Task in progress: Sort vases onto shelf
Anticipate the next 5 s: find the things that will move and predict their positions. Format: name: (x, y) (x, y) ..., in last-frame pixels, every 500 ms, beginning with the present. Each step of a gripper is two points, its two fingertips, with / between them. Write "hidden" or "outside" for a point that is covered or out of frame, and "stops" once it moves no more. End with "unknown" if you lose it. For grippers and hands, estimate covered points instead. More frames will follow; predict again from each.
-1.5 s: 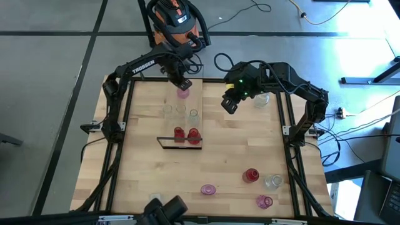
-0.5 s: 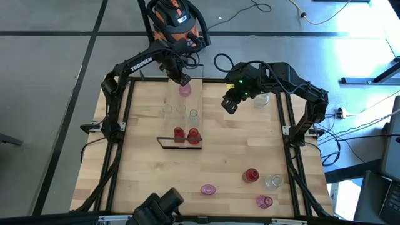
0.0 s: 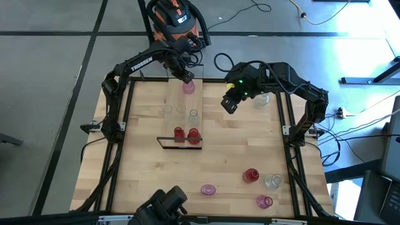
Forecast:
wide clear glass vase: (261, 99) (261, 99) (261, 99) (261, 99) (261, 99) (261, 99) (261, 99) (261, 99) (261, 99) (252, 99) (233, 93)
robot's left gripper: (186, 81)/(186, 81) (190, 78)/(190, 78) (192, 76)/(192, 76) (186, 80)/(186, 80) (176, 77)/(176, 77) (164, 84)/(164, 84) (165, 93)/(165, 93) (162, 94)/(162, 94) (155, 89)/(155, 89) (161, 81)/(161, 81) (174, 80)/(174, 80)
robot's right gripper: (224, 97)/(226, 94) (224, 97)/(226, 94) (224, 97)/(226, 94) (225, 96)/(228, 93) (237, 95)/(240, 93) (262, 91)/(266, 91) (265, 88)/(272, 88) (265, 92)/(271, 92) (264, 99)/(266, 99) (255, 99)/(255, 99) (240, 87)/(240, 87)

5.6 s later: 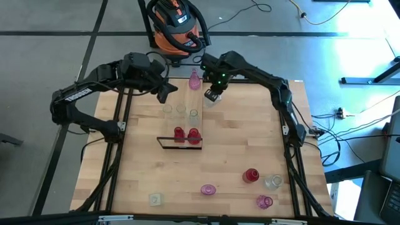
wide clear glass vase: (212, 98) (206, 100) (200, 102) (196, 103) (196, 102) (195, 100) stops
robot's left gripper: (177, 89)/(177, 89) (178, 91)/(178, 91) (178, 91)/(178, 91) (178, 91)/(178, 91) (178, 91)/(178, 91) (177, 91)/(177, 91) (177, 91)/(177, 91) (177, 91)/(177, 91) (177, 92)/(177, 92) (174, 97)/(174, 97) (167, 104)/(167, 104)
robot's right gripper: (215, 95)/(216, 94) (204, 96)/(204, 96) (200, 100)/(200, 100) (200, 100)/(201, 99) (199, 97)/(201, 95) (196, 96)/(198, 95) (194, 93)/(196, 91) (196, 91)/(198, 90) (197, 91)/(198, 90) (219, 97)/(220, 95) (248, 136)/(250, 133)

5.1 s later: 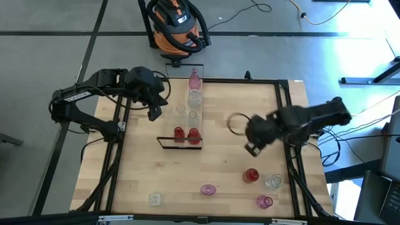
wide clear glass vase: (274, 182) (274, 182) (274, 182) (273, 180) (267, 166) (256, 129) (242, 118) (228, 106) (219, 108) (217, 106) (202, 93)
robot's left gripper: (167, 104)/(167, 104) (168, 104)/(168, 104) (169, 105)/(169, 105) (169, 107)/(169, 107) (177, 107)/(177, 107) (206, 115)/(205, 118) (226, 91)/(226, 108) (224, 97)/(224, 114) (220, 100)/(221, 113) (222, 101)/(222, 109) (211, 86)/(213, 93)
robot's right gripper: (256, 144)/(258, 142) (278, 173)/(281, 171) (276, 181)/(282, 179) (274, 181)/(279, 179) (276, 167)/(276, 167) (263, 122)/(263, 122) (247, 106)/(247, 106) (225, 105)/(226, 105) (218, 106)/(218, 106) (217, 106)/(217, 106) (220, 90)/(222, 89)

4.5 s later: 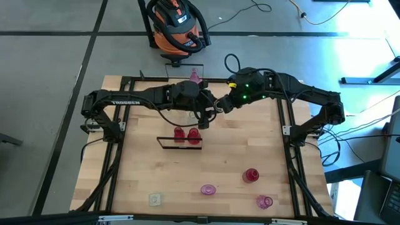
wide clear glass vase: (217, 106) (202, 93) (186, 80) (168, 85) (165, 94) (174, 95) (178, 95) (177, 97) stops
robot's left gripper: (222, 101)/(222, 109) (211, 86)/(213, 93) (194, 64)/(197, 70) (170, 78)/(172, 83) (168, 87)/(169, 92) (180, 87)/(180, 92) (183, 88)/(185, 93) (182, 90)/(183, 95) (182, 88)/(183, 94) (181, 85)/(182, 91) (181, 90)/(182, 96)
robot's right gripper: (217, 106)/(217, 106) (220, 90)/(222, 89) (238, 76)/(240, 75) (238, 78)/(240, 77) (237, 78)/(239, 78) (234, 80)/(236, 80) (229, 81)/(231, 81) (228, 82)/(230, 82) (223, 87)/(225, 87) stops

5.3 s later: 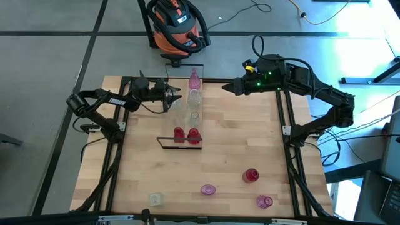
robot's left gripper: (181, 90)/(182, 96) (182, 91)/(182, 97) (180, 83)/(179, 91) (165, 86)/(167, 89) (167, 100)/(168, 100) (174, 103)/(174, 103) (171, 95)/(171, 95) (165, 104)/(165, 104) (172, 108)/(174, 110) (169, 110)/(172, 114) (169, 112)/(170, 113)
robot's right gripper: (222, 87)/(224, 87) (222, 87)/(224, 87) (222, 87)/(224, 87) (223, 84)/(225, 83) (225, 80)/(227, 78) (224, 82)/(226, 80) (224, 83)/(226, 81) (225, 78)/(227, 77) stops

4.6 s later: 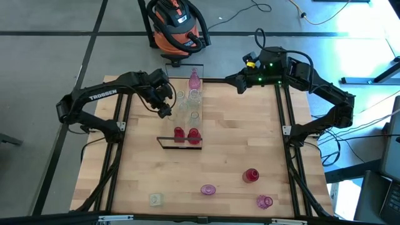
robot's left gripper: (168, 111)/(171, 115) (169, 111)/(170, 112) (169, 109)/(169, 109) (169, 108)/(169, 109) (166, 105)/(166, 105) (170, 107)/(171, 107) (170, 106)/(170, 107) (168, 107)/(168, 108) (169, 106)/(171, 109) (169, 106)/(171, 109) (166, 97)/(168, 101)

